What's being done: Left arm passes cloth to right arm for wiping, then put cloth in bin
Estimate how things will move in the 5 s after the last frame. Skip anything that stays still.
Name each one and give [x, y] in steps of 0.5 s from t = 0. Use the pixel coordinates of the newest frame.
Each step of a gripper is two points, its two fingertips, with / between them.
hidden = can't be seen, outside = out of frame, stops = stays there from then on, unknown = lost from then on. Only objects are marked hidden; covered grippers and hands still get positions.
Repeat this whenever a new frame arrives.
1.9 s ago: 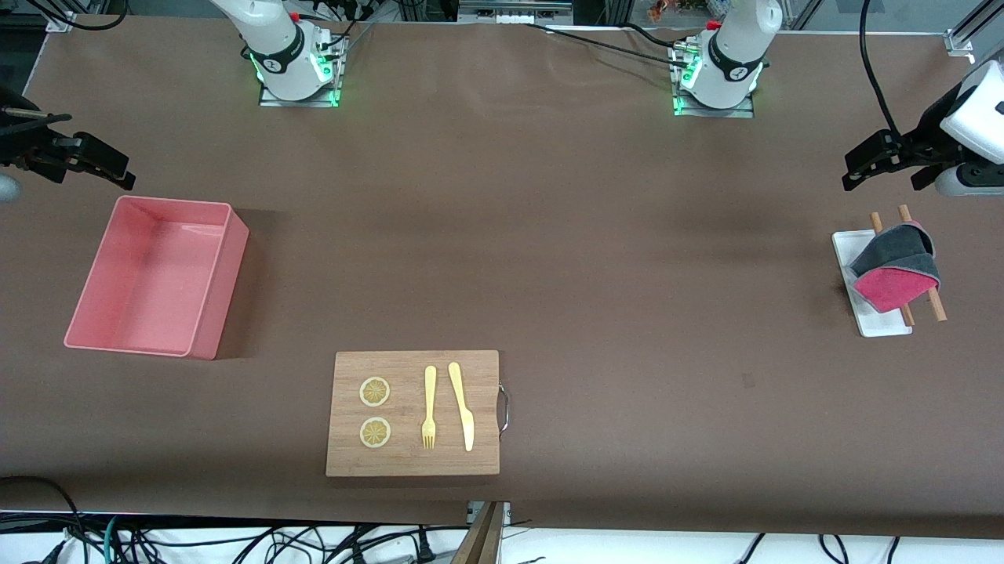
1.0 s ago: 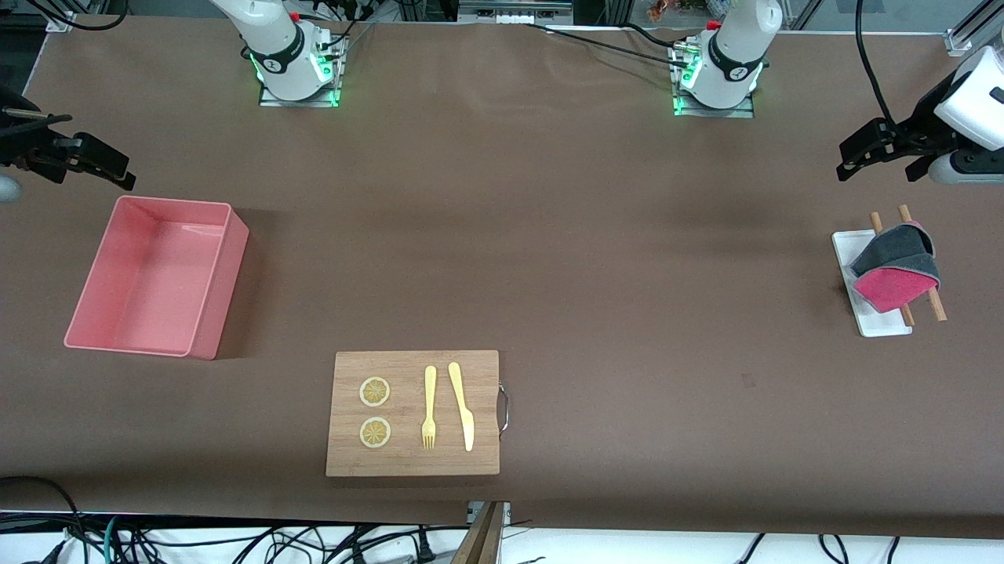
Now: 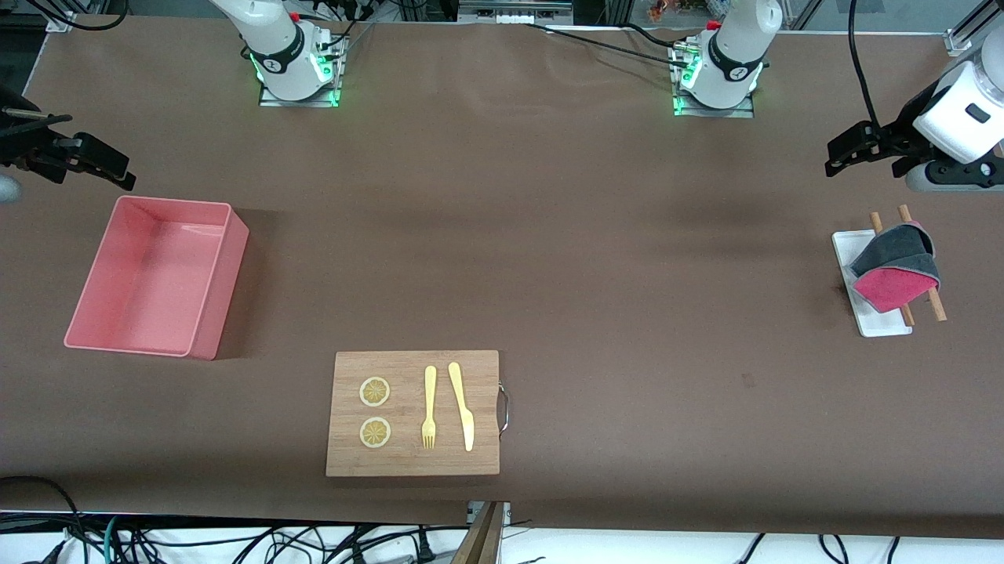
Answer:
pink and grey cloth: [896, 268] [896, 268] [896, 268] [896, 268] [896, 268] [895, 268] [893, 268] [909, 262] [945, 249] [832, 262] [619, 276]
robot's left gripper: [830, 170]/[892, 170] [834, 192]/[896, 192] [896, 263]/[954, 269] [919, 283]/[968, 289] [929, 279]/[970, 282] [924, 280]/[958, 283] [931, 281]/[946, 283] [937, 283]/[938, 283] [987, 253]/[988, 253] [884, 255]/[885, 255] [637, 270]/[638, 270]
robot's right gripper: [66, 178]/[129, 185] [66, 178]/[129, 185] [66, 178]/[129, 185] [66, 178]/[130, 185] [66, 178]/[130, 185] [66, 178]/[130, 185] [66, 178]/[130, 185] [66, 178]/[130, 185] [66, 179]/[130, 185] [91, 196]/[151, 203] [135, 210]/[188, 217]

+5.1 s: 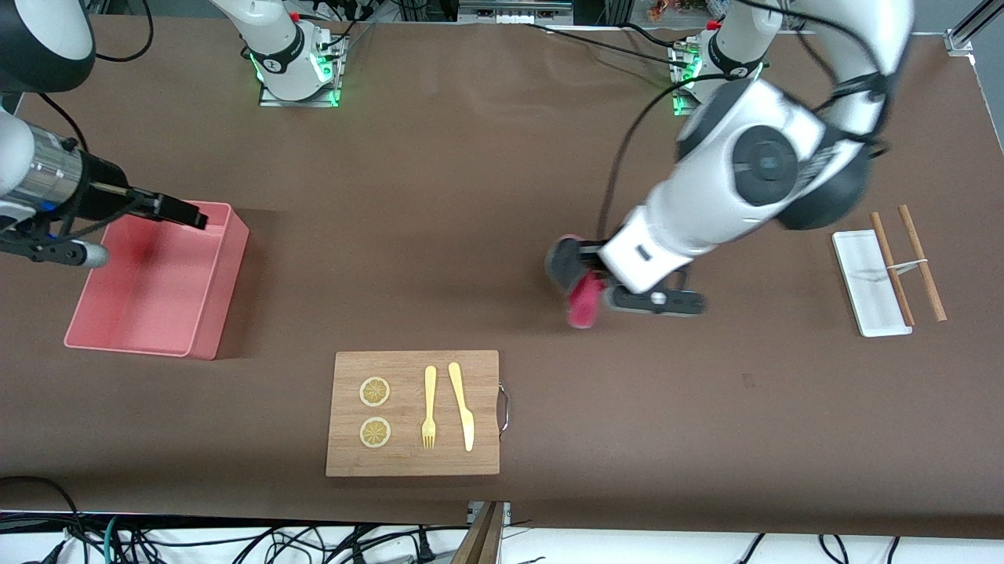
pink and grey cloth: [577, 279] [466, 293] [354, 255] [353, 260] [354, 260] [358, 261] [362, 262] [368, 269] [383, 304] [405, 286] [430, 274]
robot's left gripper: [597, 271]/[598, 271] [472, 286]/[473, 286] [365, 250]/[366, 250] [354, 256]/[355, 256] [355, 257]/[355, 257] [355, 257]/[355, 257] [356, 258]/[356, 258] [352, 262]/[363, 259] [353, 270]/[385, 261] [391, 310]/[418, 296] [474, 276]/[503, 268]
robot's right gripper: [152, 214]/[202, 223] [241, 253]/[282, 271] [306, 267]/[338, 294] [315, 265]/[347, 293] [318, 263]/[348, 289] [334, 262]/[359, 284] [349, 271]/[354, 276] [354, 272]/[355, 272] [364, 267]/[365, 268] [394, 259]/[395, 259] [410, 253]/[411, 253]

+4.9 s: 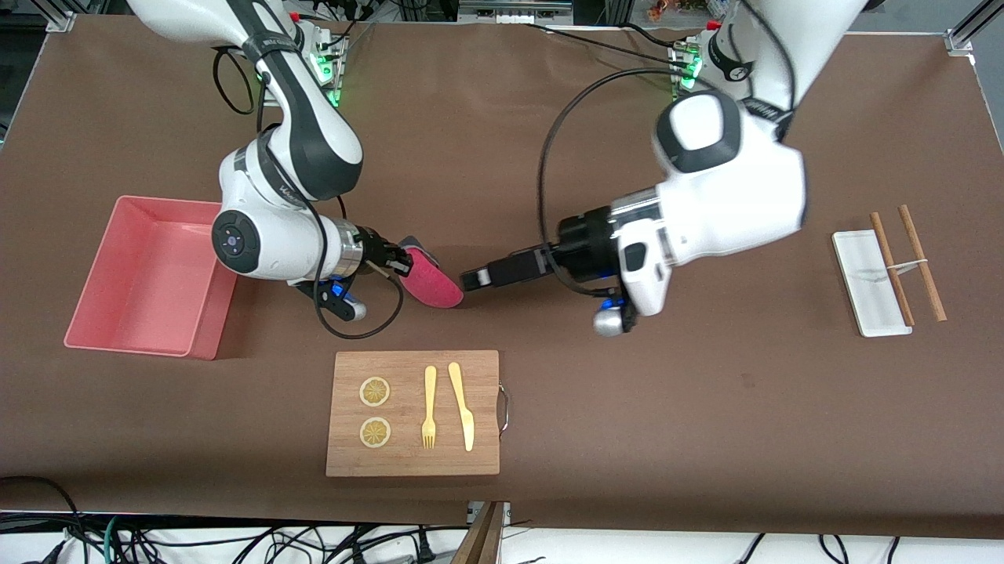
pink and grey cloth: [428, 274] [444, 273] [441, 274] [395, 279] [340, 280] [308, 281] [313, 283] [366, 287] [409, 281] [414, 280] [353, 281]
robot's left gripper: [460, 281]/[489, 271] [597, 226]/[625, 227] [730, 231]/[769, 234] [792, 234]/[850, 235] [820, 230]/[884, 229] [847, 217]/[914, 215] [861, 222]/[923, 219] [861, 223]/[923, 220] [864, 230]/[927, 224] stops
robot's right gripper: [408, 254]/[408, 254] [432, 245]/[432, 246] [414, 261]/[415, 261] [347, 276]/[348, 276] [283, 279]/[284, 279] [254, 279]/[254, 279] [293, 276]/[294, 276] [382, 274]/[383, 275] [441, 271]/[442, 272] [405, 265]/[405, 265] [288, 276]/[288, 276]

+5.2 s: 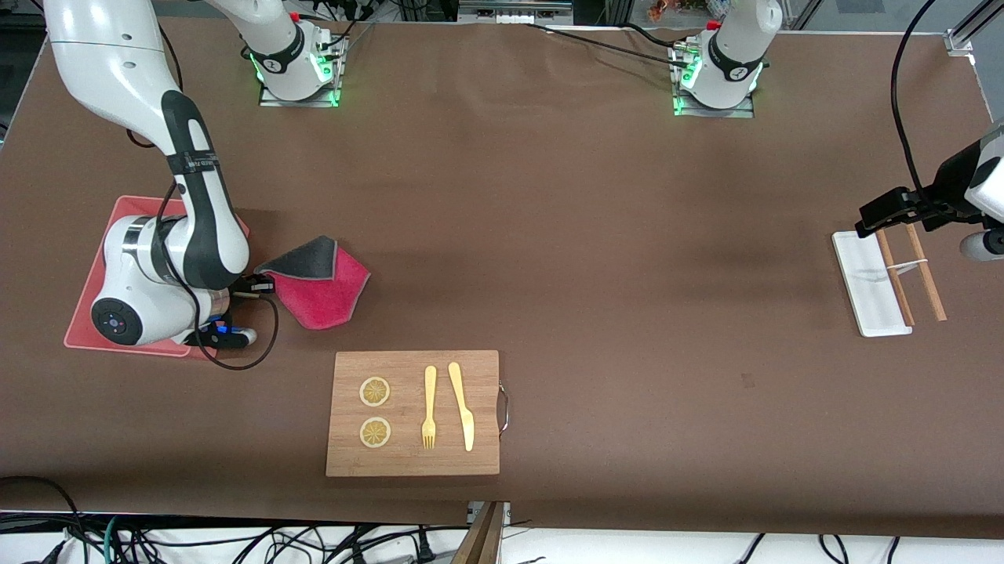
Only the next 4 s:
pink and grey cloth: [317, 282] [266, 288] [167, 204] [125, 249] [166, 266] [180, 271] stops
robot's left gripper: [860, 231]/[922, 224] [860, 217]/[921, 210] [873, 213]/[936, 204] [874, 213]/[937, 204] [881, 212]/[945, 204] [875, 211]/[940, 204] [879, 212]/[944, 205] [877, 220]/[940, 213] [884, 221]/[946, 214]
robot's right gripper: [267, 277]/[267, 277] [225, 267]/[226, 267] [101, 181]/[102, 181] [76, 215]/[77, 215] [135, 256]/[136, 256] [131, 279]/[155, 278] [71, 204]/[128, 205] [69, 147]/[136, 143] [53, 142]/[122, 144]

